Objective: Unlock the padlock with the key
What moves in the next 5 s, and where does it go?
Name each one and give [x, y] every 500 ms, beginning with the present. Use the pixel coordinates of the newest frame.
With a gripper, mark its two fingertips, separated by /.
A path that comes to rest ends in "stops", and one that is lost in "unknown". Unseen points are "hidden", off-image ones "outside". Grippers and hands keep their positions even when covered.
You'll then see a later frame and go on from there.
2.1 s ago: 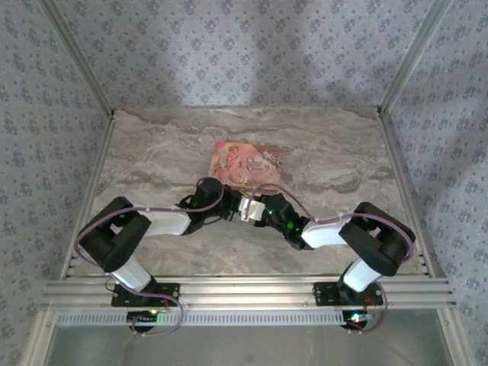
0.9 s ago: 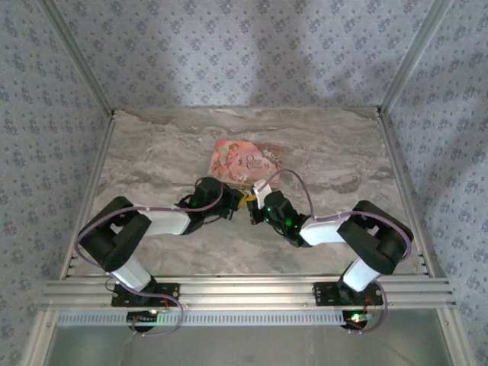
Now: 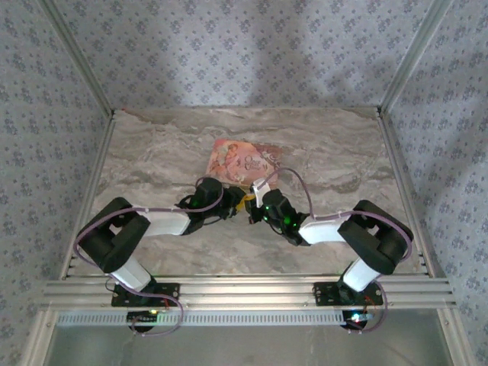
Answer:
pink storybook box: [242, 167] [242, 168] [242, 168] [243, 168] [242, 168] [240, 168] [239, 168] [238, 168] [236, 170] stops
small blue padlock: hidden [239, 193] [239, 193] [239, 193] [243, 194] [249, 194] [254, 194] [252, 194] stops
small metal key: hidden [244, 198] [244, 198] [244, 198] [248, 198] [254, 198] [255, 199] hidden hidden hidden hidden
robot's left gripper: [243, 201]/[246, 194] [219, 195]/[226, 181] [185, 173]/[200, 157] [202, 174]/[215, 163] [208, 176]/[214, 170] [208, 184]/[212, 176] [212, 189]/[216, 181] [213, 192]/[218, 184] [214, 197]/[219, 189] stops
robot's right gripper: [246, 199]/[246, 199] [245, 200]/[245, 200] [245, 200]/[245, 200] [244, 201]/[244, 200] [247, 199]/[247, 199] [254, 199]/[254, 199] [254, 202]/[256, 203] [256, 196]/[264, 198] [254, 190]/[264, 189] [250, 191]/[258, 189] [247, 189]/[254, 188]

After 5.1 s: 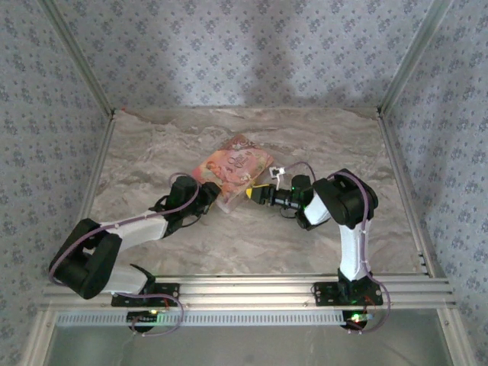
pink storybook box: [233, 171] [233, 171] [234, 172] [235, 172] [235, 172] [232, 171] [230, 169] [226, 170] [219, 170] [219, 167] [219, 163]
small blue padlock: [249, 192] [249, 194] [249, 197] [249, 198] [252, 197] [252, 194] [252, 191] [252, 187] [260, 181] [264, 196] [268, 212]
small metal key: hidden hidden hidden [248, 204] [250, 203] [250, 200] [250, 197] [251, 194] [257, 187] [262, 202] [268, 218]
robot's left gripper: [214, 199]/[219, 190] [213, 199]/[219, 190] [213, 199]/[218, 190] [212, 199]/[218, 190] [212, 199]/[217, 190] [212, 200]/[218, 191] [212, 200]/[218, 191] [208, 200]/[213, 190] [195, 200]/[201, 189] [189, 186]/[196, 175] [181, 182]/[194, 170]
robot's right gripper: [247, 190]/[253, 188] [248, 192]/[252, 191] [249, 194]/[252, 193] [252, 195]/[252, 195] [255, 192]/[255, 192] [256, 188]/[256, 188] [256, 185]/[256, 185] [256, 180]/[256, 180] [263, 176]/[264, 176] [269, 193]/[269, 193] [271, 215]/[271, 215]

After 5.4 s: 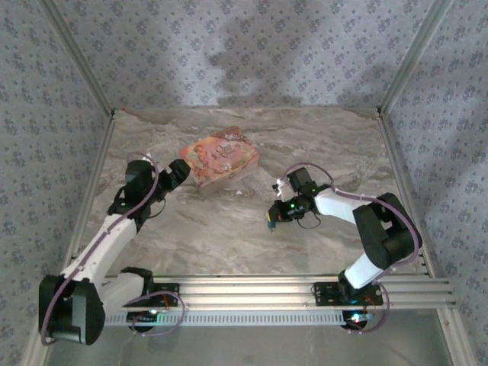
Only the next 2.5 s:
robot's left gripper: [171, 179]/[186, 165] [164, 181]/[179, 167] [125, 172]/[149, 159] [122, 184]/[149, 174] [136, 182]/[163, 179] [138, 177]/[163, 175]
robot's right gripper: [269, 218]/[269, 218] [271, 206]/[278, 206] [313, 169]/[336, 170] [329, 178]/[355, 182] [323, 177]/[348, 178] [323, 175]/[349, 176]

